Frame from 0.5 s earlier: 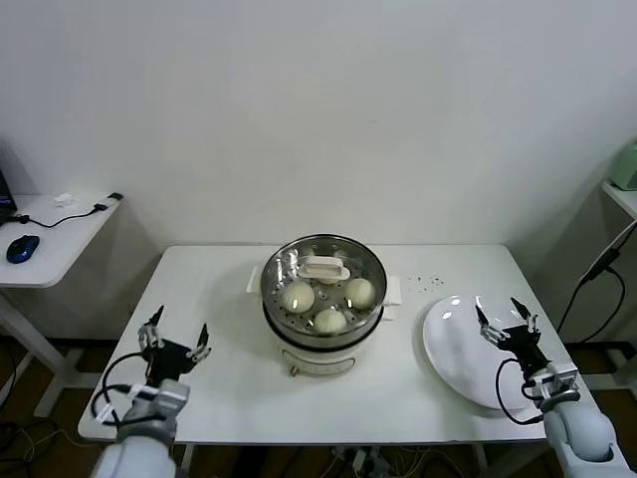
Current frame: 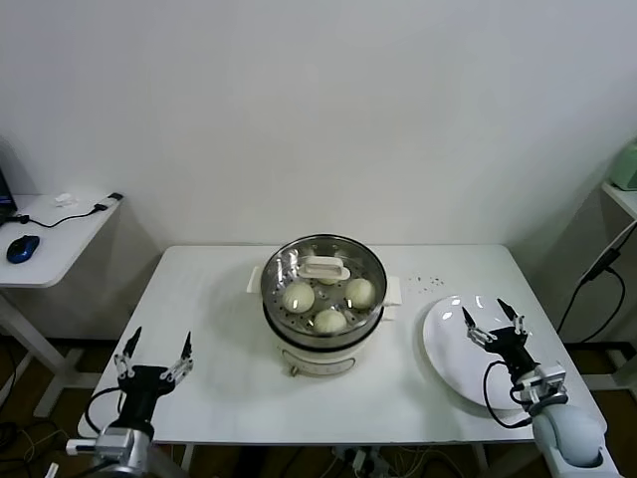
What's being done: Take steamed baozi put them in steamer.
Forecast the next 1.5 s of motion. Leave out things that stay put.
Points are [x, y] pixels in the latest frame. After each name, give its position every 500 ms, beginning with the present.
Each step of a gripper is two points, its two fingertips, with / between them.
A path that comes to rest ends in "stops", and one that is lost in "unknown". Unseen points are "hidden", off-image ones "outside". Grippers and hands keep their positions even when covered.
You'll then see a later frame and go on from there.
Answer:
robot's left gripper: [141, 326]/[188, 331] [134, 338]/[183, 339] [139, 338]/[187, 340] [141, 337]/[190, 338]

